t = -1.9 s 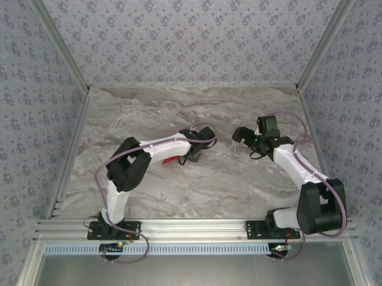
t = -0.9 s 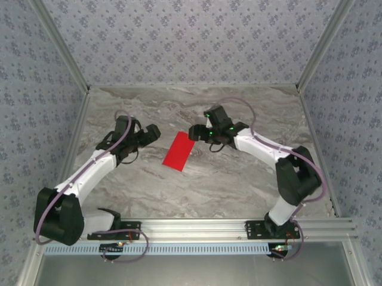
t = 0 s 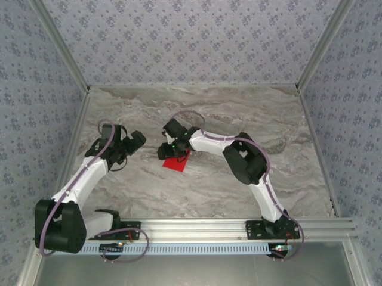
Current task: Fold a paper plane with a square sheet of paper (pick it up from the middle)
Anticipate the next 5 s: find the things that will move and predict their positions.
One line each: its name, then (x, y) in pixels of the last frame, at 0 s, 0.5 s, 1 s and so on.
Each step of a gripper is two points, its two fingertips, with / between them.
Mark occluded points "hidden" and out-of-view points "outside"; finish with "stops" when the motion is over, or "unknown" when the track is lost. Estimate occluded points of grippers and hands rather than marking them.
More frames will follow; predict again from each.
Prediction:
red paper sheet: (178, 151) (187, 153) (192, 154) (192, 154) (192, 155) (192, 155) (192, 155) (192, 155) (191, 155) (189, 157) (187, 160)
robot's left gripper: (127, 153)/(142, 140) (135, 154)/(148, 141) (178, 148)/(184, 144) (186, 151)/(190, 149) (184, 154)/(188, 152) (184, 154)/(188, 152) (184, 154)/(188, 152) (184, 154)/(188, 153) (185, 154)/(188, 152) (185, 152)/(188, 150) (182, 156)/(185, 154)
robot's right gripper: (161, 157)/(169, 156) (181, 168)/(189, 164) (205, 157)/(216, 158) (205, 161)/(214, 164) (204, 162)/(212, 164) (202, 164)/(209, 166) (201, 164)/(206, 166) (203, 164)/(205, 165) (205, 163)/(206, 163) (201, 171)/(201, 171) (199, 170)/(200, 170)

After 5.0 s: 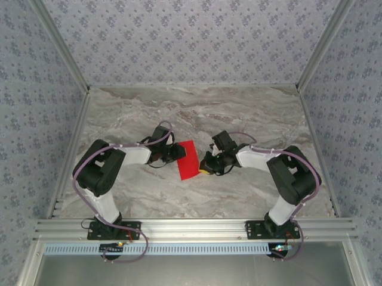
robot's left gripper: (182, 156)/(185, 154) (182, 155)/(185, 154) (180, 150)/(182, 149) (180, 152)/(181, 151) (180, 152)/(181, 151) (180, 152)/(181, 151) (180, 152)/(181, 151) (180, 152)/(182, 151) (174, 149)/(178, 147) (164, 149)/(167, 147) (178, 157)/(178, 157)
robot's right gripper: (200, 170)/(200, 170) (189, 163)/(190, 163) (187, 163)/(187, 163) (186, 161)/(186, 161) (184, 161)/(184, 161) (184, 162)/(184, 162) (184, 162)/(184, 162) (183, 162)/(183, 162) (180, 161)/(183, 162) (179, 160)/(183, 162) (183, 161)/(183, 161)

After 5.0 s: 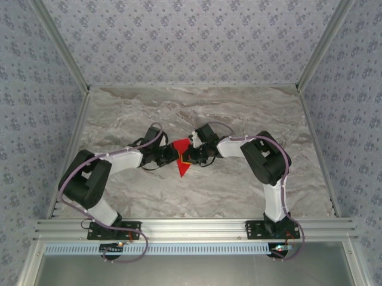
robot's right gripper: (183, 161)/(183, 161) (183, 161)/(183, 161) (189, 159)/(189, 159) (194, 156)/(194, 156) (197, 152)/(198, 152) (195, 153)/(195, 153) (192, 155)/(192, 155) (186, 165)/(186, 165) (185, 168)/(185, 168) (192, 157)/(192, 157) (192, 155)/(192, 155)

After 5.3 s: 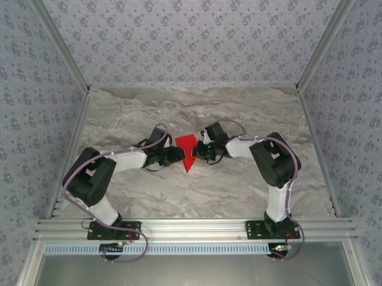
robot's left gripper: (177, 160)/(184, 157) (180, 161)/(185, 158) (182, 158)/(185, 157) (184, 155)/(185, 155) (184, 156)/(184, 156) (185, 156)/(185, 156) (185, 156)/(185, 156) (184, 155)/(185, 155) (185, 150)/(186, 149) (186, 155)/(186, 155) (186, 155)/(186, 155)
robot's right gripper: (192, 155)/(192, 155) (193, 155)/(193, 155) (193, 155)/(193, 155) (191, 155)/(191, 155) (186, 161)/(186, 161) (188, 164)/(188, 164) (188, 165)/(188, 165) (188, 165)/(188, 165) (188, 165)/(188, 165) (188, 165)/(188, 165) (187, 169)/(187, 169)

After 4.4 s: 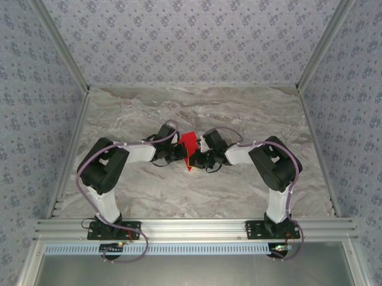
robot's left gripper: (186, 155)/(186, 155) (186, 155)/(186, 155) (185, 155)/(185, 155) (185, 155)/(185, 155) (184, 152)/(184, 152) (187, 166)/(187, 166) (185, 168)/(185, 168) stops
robot's right gripper: (188, 165)/(188, 165) (187, 168)/(187, 168) (191, 170)/(191, 171) (192, 156)/(192, 156) (191, 159)/(192, 159) (191, 160)/(191, 160) (191, 160)/(191, 160) (189, 160)/(189, 161) (188, 164)/(188, 164) (193, 156)/(193, 156) (209, 142)/(209, 142)

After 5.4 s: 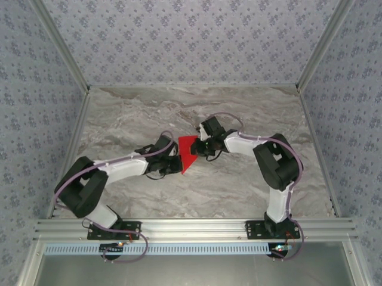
robot's left gripper: (181, 168)/(181, 168) (173, 160)/(181, 158) (181, 162)/(185, 161) (187, 158)/(188, 158) (185, 160)/(185, 160) (185, 160)/(185, 160) (185, 160)/(185, 160) (185, 160)/(185, 160) (185, 160)/(185, 160) (183, 157)/(187, 156) (181, 159)/(193, 162)
robot's right gripper: (191, 153)/(192, 153) (190, 144)/(192, 144) (199, 151)/(204, 152) (201, 153)/(207, 157) (199, 158)/(205, 163) (197, 159)/(202, 163) (198, 159)/(203, 164) (199, 159)/(203, 164) (199, 159)/(201, 162) (199, 160)/(199, 160) (200, 156)/(201, 156)

